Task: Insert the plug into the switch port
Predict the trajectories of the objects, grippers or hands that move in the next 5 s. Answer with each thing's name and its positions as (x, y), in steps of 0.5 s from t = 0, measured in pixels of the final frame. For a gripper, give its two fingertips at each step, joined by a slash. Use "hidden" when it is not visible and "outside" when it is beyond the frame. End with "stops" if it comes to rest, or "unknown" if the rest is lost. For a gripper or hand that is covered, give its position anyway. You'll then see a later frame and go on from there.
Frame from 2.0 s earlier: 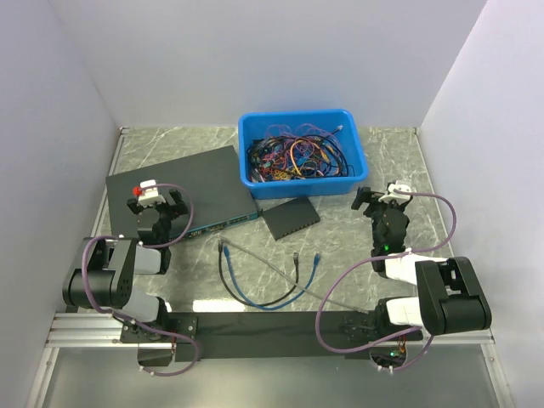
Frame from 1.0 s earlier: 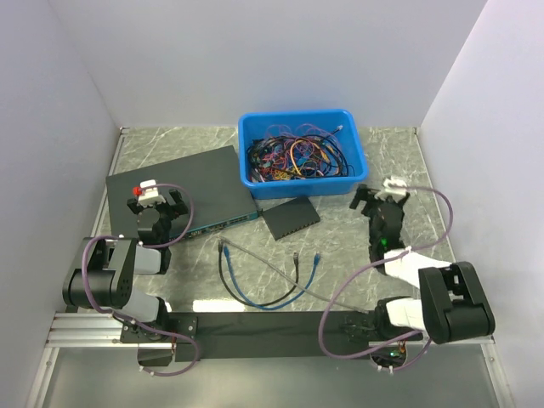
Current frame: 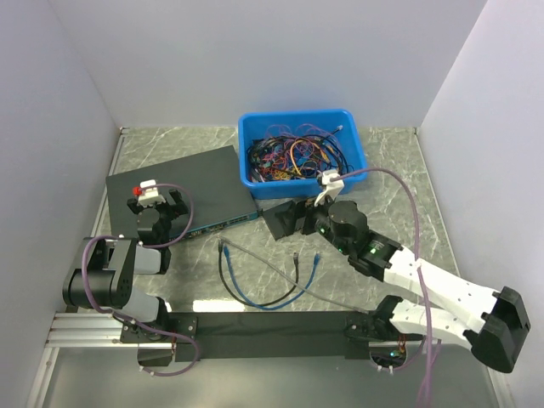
gray network cable: (292, 281) (292, 281) (292, 281) (292, 281) (292, 281) (292, 281) (292, 281) (290, 285) (298, 284) (311, 267) (307, 269)
robot's left gripper: (151, 198)/(178, 191) (150, 198)/(177, 191) (157, 182)/(181, 172) (164, 194)/(185, 180) (148, 203)/(175, 192) (147, 203)/(174, 192) (147, 203)/(174, 192) (148, 203)/(175, 193) (151, 202)/(177, 193) (184, 187)/(207, 183) (236, 191)/(251, 191)
robot's right gripper: (278, 212)/(303, 205) (257, 226)/(281, 216) (247, 236)/(271, 222) (235, 239)/(257, 225) (233, 241)/(244, 233) (232, 244)/(240, 237) (229, 245)/(235, 240) (233, 242)/(233, 242) (246, 230)/(246, 230) (276, 209)/(276, 209) (266, 220)/(266, 220)

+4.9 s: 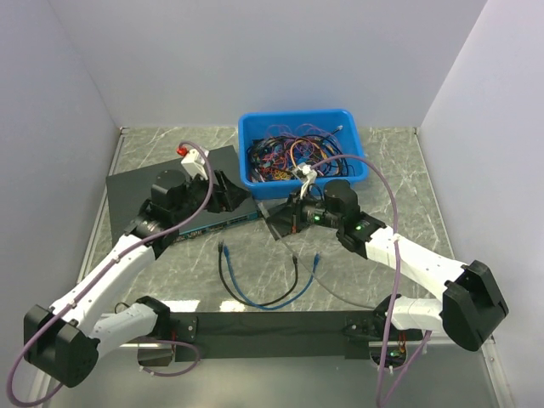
robot's left gripper: (233, 191)/(249, 192) (248, 193)/(259, 195) (254, 196)/(261, 198) (261, 199)/(261, 199) (259, 204)/(259, 204) (258, 208)/(258, 208) (258, 209)/(258, 209) (258, 209)/(258, 209) (257, 209)/(258, 209) (257, 208)/(257, 208) (250, 210)/(266, 209)
robot's right gripper: (267, 220)/(267, 220) (261, 221)/(261, 221) (262, 218)/(262, 218) (263, 218)/(263, 218) (265, 217)/(274, 212) (261, 220)/(271, 213) (258, 220)/(267, 215) (256, 223)/(263, 219) (256, 224)/(261, 221) (258, 223)/(258, 223) (268, 226)/(269, 226)

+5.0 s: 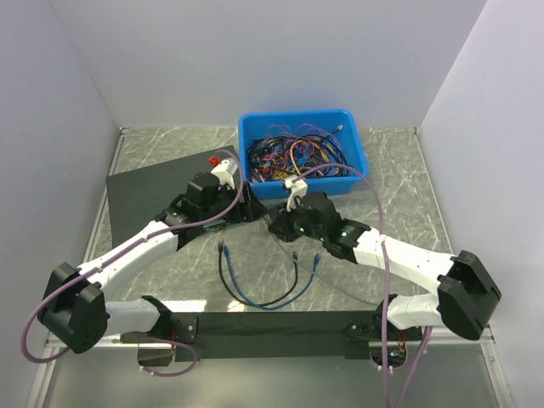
gray network cable: (313, 272) (327, 278) (332, 287) (335, 285) (336, 285) (336, 284) stops
robot's left gripper: (249, 210)/(267, 210) (253, 210)/(271, 209) (263, 208)/(280, 206) (268, 205)/(285, 205) (271, 206)/(288, 205) (274, 208)/(291, 208) (274, 208)/(290, 208) (274, 208)/(290, 208) (274, 208)/(290, 208) stops
robot's right gripper: (270, 228)/(271, 227) (300, 233)/(301, 233) (307, 240)/(308, 240) (307, 248)/(308, 248) (302, 249)/(304, 249) (298, 244)/(299, 244) stops

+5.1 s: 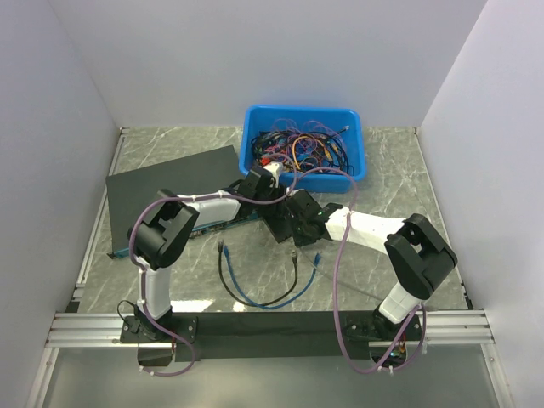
small black network switch: (292, 219) (293, 220) (294, 221) (296, 223) (296, 222) (296, 221) (295, 220) (295, 221) (295, 222) (297, 227) (297, 229)
robot's left gripper: (275, 210)/(288, 212) (277, 212)/(289, 215) (278, 214)/(289, 218) (283, 218)/(292, 224) (285, 218)/(294, 225) (289, 215)/(297, 223) (285, 214)/(297, 223) (281, 213)/(297, 222) (283, 212)/(299, 221) (286, 216)/(301, 224) (284, 218)/(300, 226)
robot's right gripper: (297, 243)/(299, 243) (300, 243)/(301, 243) (301, 243)/(302, 242) (304, 245)/(305, 245) (303, 244)/(304, 243) (304, 242)/(305, 241) (302, 240)/(303, 240) (299, 241)/(300, 240) (294, 244)/(295, 244) (279, 236)/(288, 233) (279, 233)/(289, 230)

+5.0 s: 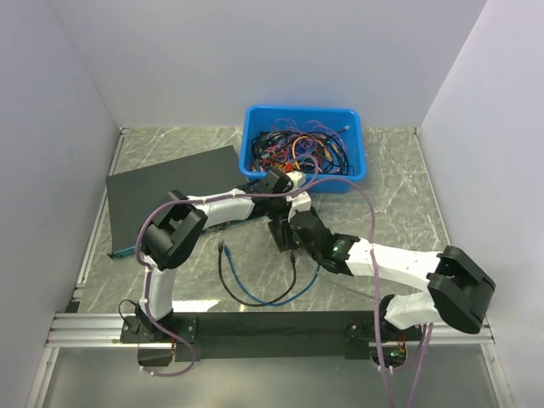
robot's left gripper: (283, 218)/(299, 226) (272, 205)/(291, 210) (257, 204)/(276, 203) (257, 229)/(274, 228) (264, 235)/(279, 234) (270, 234)/(285, 233) (272, 231)/(287, 230) (270, 225)/(284, 224) (267, 218)/(281, 217) (266, 218)/(281, 217) (261, 211)/(278, 209)
robot's right gripper: (279, 232)/(288, 228) (286, 225)/(296, 223) (290, 225)/(300, 223) (308, 217)/(316, 218) (315, 219)/(322, 221) (313, 216)/(319, 218) (318, 217)/(326, 220) (315, 217)/(322, 219) (311, 213)/(318, 216) (310, 212)/(318, 214) (310, 205)/(319, 207)

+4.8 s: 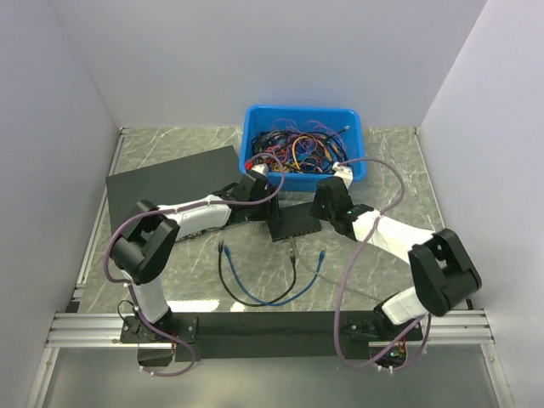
black network cable: (255, 305) (255, 305) (255, 305) (255, 305) (252, 305) (242, 291) (251, 259) (260, 249) (256, 249) (246, 255) (244, 255)
robot's left gripper: (263, 215)/(280, 214) (247, 194)/(272, 191) (207, 180)/(236, 174) (192, 195)/(222, 189) (192, 195)/(222, 188) (184, 194)/(214, 186) (182, 194)/(212, 186) (185, 192)/(214, 183) (224, 180)/(246, 176) (237, 180)/(259, 178) (246, 183)/(266, 181)
robot's right gripper: (312, 207)/(320, 209) (293, 224)/(312, 223) (291, 258)/(308, 255) (286, 267)/(296, 265) (287, 265)/(288, 265) (273, 241)/(273, 241) (275, 189)/(275, 189) (288, 183)/(288, 183) (276, 193)/(276, 193) (268, 198)/(268, 198) (266, 197)/(266, 197)

